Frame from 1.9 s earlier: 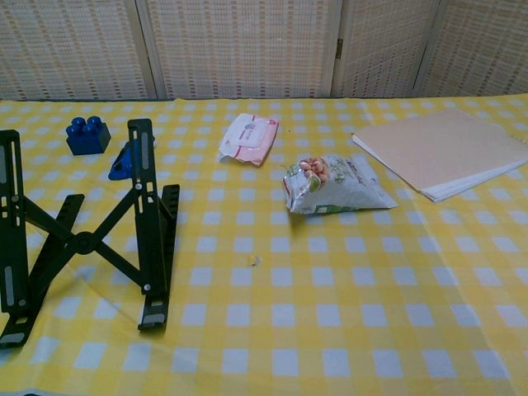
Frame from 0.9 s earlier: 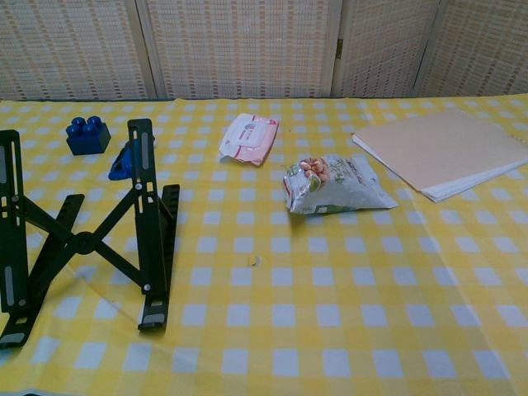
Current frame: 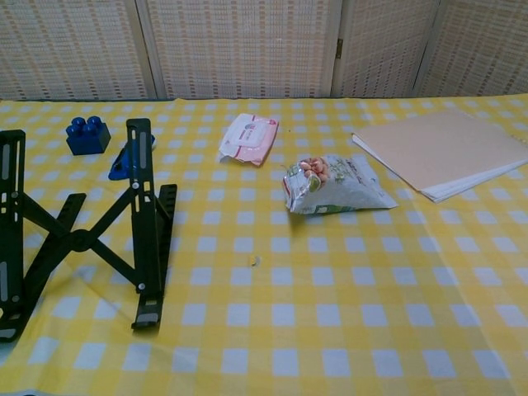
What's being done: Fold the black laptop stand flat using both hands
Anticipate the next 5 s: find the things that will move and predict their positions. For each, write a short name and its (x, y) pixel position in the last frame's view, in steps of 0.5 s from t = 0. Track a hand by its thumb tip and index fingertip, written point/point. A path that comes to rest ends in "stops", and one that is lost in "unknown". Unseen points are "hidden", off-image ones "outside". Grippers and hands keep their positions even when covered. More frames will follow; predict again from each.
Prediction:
black laptop stand: (82, 235) (111, 234) (154, 252) (154, 255) (156, 258) (170, 269) (151, 264) (136, 262) (130, 269) (127, 276) (127, 276)
left robot hand: outside (35, 188)/(54, 121) (68, 181)/(115, 130) (48, 179)/(75, 118) (59, 182)/(81, 126) (102, 174)/(136, 143) (84, 155)/(104, 137) (48, 163)/(68, 142) (24, 213)/(43, 185) (10, 254)/(26, 220) (12, 253)/(29, 219)
right robot hand: outside outside outside outside outside outside (495, 116)/(474, 86) (426, 192)/(367, 92) (335, 204)/(274, 104) (261, 222)/(208, 132) (219, 247)/(170, 153)

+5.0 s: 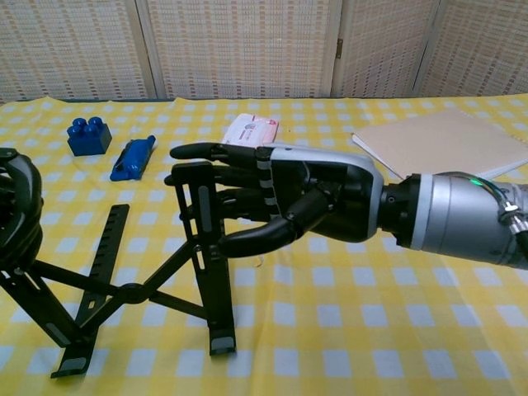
black laptop stand: (127, 276) (125, 283) (129, 286) (133, 290) (134, 289) stops
left robot hand: (12, 253)/(29, 219) (8, 254)/(29, 221) (12, 250)/(34, 222) (15, 248)/(43, 221) (13, 219)/(57, 208) (13, 217)/(77, 148) (0, 206)/(46, 121) (0, 246)/(14, 162) (4, 315)/(52, 240) (33, 325)/(74, 267) (54, 331)/(89, 285)
right robot hand: (219, 247)/(170, 153) (206, 280)/(161, 191) (227, 265)/(185, 204) (241, 268)/(192, 218) (241, 262)/(182, 205) (235, 252)/(172, 171) (247, 229)/(183, 147) (263, 217)/(191, 133) (263, 215)/(193, 133) (264, 216)/(196, 136) (263, 218)/(196, 138)

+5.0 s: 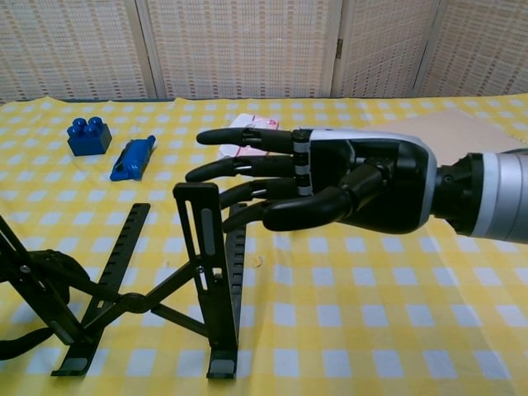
black laptop stand: (130, 287) (131, 286) (131, 288) (138, 280) (154, 265) (163, 265) (168, 280) stops
left robot hand: (54, 331)/(89, 285) (60, 318)/(94, 286) (63, 317)/(95, 288) (60, 306)/(106, 259) (67, 261)/(106, 206) (49, 228)/(86, 174) (39, 219)/(77, 172) (85, 213)/(126, 158) (101, 233)/(146, 173) (116, 242)/(159, 179) (116, 243)/(160, 181)
right robot hand: (263, 218)/(196, 138) (264, 221)/(199, 142) (264, 225)/(199, 145) (272, 223)/(208, 136) (282, 208)/(237, 107) (307, 213)/(262, 99) (332, 261)/(266, 146) (329, 313)/(233, 218) (291, 295)/(206, 207) (273, 299)/(196, 217) (251, 306)/(175, 227)

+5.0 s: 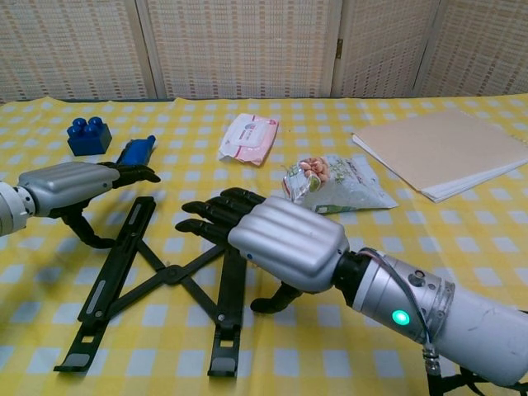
black laptop stand: (168, 280) (170, 280) (172, 278) (173, 279) (172, 284) (173, 287) (173, 288) (173, 288) (173, 288) (177, 286) (179, 279)
left robot hand: (116, 243)/(160, 181) (119, 247)/(164, 184) (128, 250)/(170, 190) (136, 256)/(178, 195) (139, 257)/(180, 194) (112, 236)/(150, 167) (87, 221)/(122, 148) (71, 215)/(103, 141) (64, 213)/(95, 140) (59, 214)/(91, 140) (60, 214)/(91, 141)
right robot hand: (251, 306)/(175, 227) (241, 308)/(163, 230) (230, 306)/(150, 229) (219, 309)/(136, 232) (212, 313)/(125, 236) (221, 320)/(121, 248) (237, 312)/(129, 265) (237, 312)/(129, 288) (228, 316)/(122, 297) (214, 310)/(125, 296) (206, 300)/(140, 287)

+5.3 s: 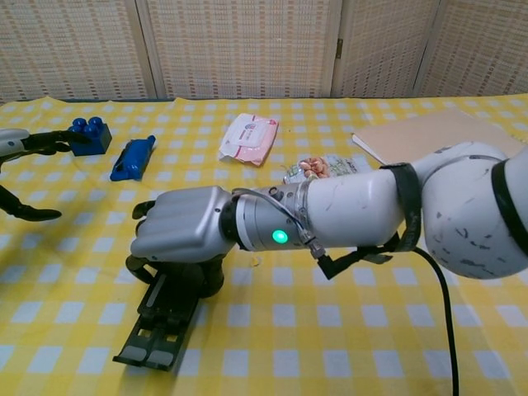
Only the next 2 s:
left robot hand: (62, 215)/(92, 141) (64, 210)/(94, 135) (33, 182)/(53, 107) (0, 161)/(2, 82) outside
right robot hand: (202, 294)/(151, 281) (203, 290)/(124, 269) (297, 223)/(220, 161) (411, 155)/(356, 64) outside

